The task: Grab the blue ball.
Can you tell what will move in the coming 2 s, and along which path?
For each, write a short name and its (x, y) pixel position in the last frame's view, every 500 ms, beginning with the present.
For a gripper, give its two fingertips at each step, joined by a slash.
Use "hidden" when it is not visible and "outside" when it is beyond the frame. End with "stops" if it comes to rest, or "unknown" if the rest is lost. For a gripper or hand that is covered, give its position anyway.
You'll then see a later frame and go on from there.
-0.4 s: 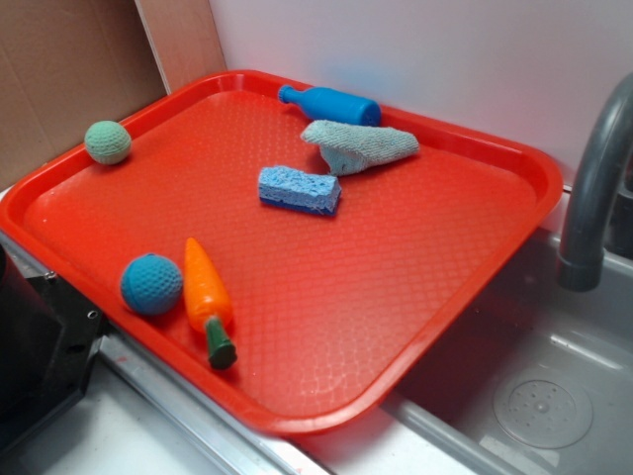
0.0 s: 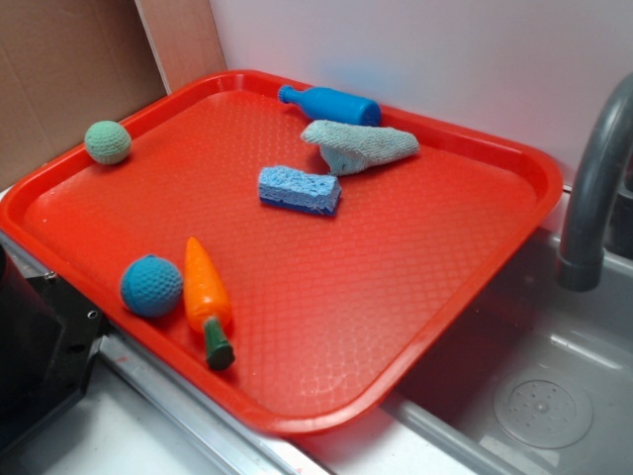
blue crocheted ball: (151, 286) (151, 286) (151, 286) (151, 284) (139, 254)
robot's right gripper: outside/(47, 14) (91, 168)/(108, 208) (144, 254)/(160, 302) (159, 285)/(175, 329) (143, 260)/(160, 289)

